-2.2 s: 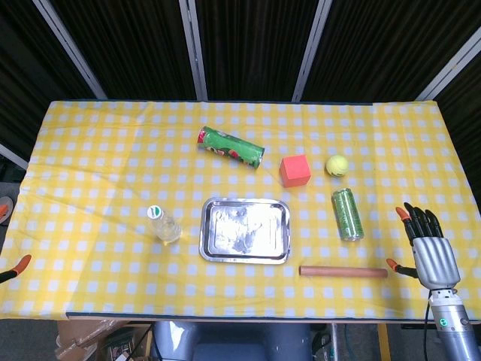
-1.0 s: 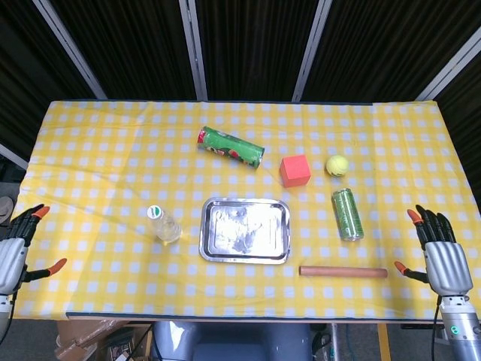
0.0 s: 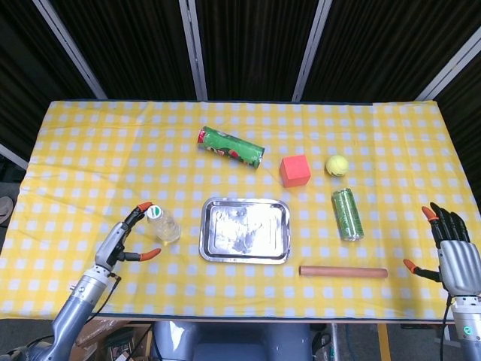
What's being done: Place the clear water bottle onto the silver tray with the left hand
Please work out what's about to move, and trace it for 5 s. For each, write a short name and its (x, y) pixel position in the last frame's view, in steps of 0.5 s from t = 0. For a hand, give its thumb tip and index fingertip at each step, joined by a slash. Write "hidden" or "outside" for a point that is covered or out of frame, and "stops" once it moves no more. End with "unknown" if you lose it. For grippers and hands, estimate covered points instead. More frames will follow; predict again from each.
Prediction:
clear water bottle: (165, 225) (168, 227) (172, 230) (167, 224) (183, 213) (206, 208) (201, 210) (190, 214) (196, 220) (214, 208) (205, 211)
left hand: (160, 250)/(152, 203) (175, 244)/(170, 210) (183, 239)/(183, 219) (180, 231)/(180, 214) (195, 221)/(196, 202) (220, 216)/(220, 196) (216, 219)/(216, 198) (204, 222)/(204, 202) (211, 228)/(213, 210) (232, 220)/(234, 199) (224, 222)/(224, 202)
right hand: (404, 260)/(422, 207) (402, 261)/(420, 208) (400, 262)/(416, 209) (399, 262)/(415, 209) (400, 262)/(416, 209) (401, 261)/(417, 208) (399, 262)/(414, 210) (398, 263)/(413, 211) stops

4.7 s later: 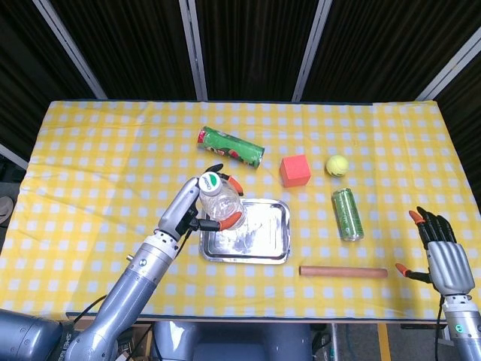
clear water bottle: (222, 201) (194, 217) (186, 211) (243, 226) (213, 216) (147, 204) (217, 221) (240, 222) (246, 224) stops
left hand: (241, 214)/(242, 192) (212, 227)/(212, 208) (203, 220)/(202, 204) (259, 239)/(260, 223) (228, 226)/(228, 208) (164, 211)/(162, 195) (231, 232)/(231, 214) (256, 230)/(251, 212) (260, 231)/(255, 212) (260, 233)/(260, 215) (260, 239)/(261, 208)
right hand: (396, 264)/(410, 211) (396, 264)/(410, 211) (398, 264)/(413, 211) (397, 265)/(410, 211) (394, 266)/(407, 213) (388, 267)/(399, 214) stops

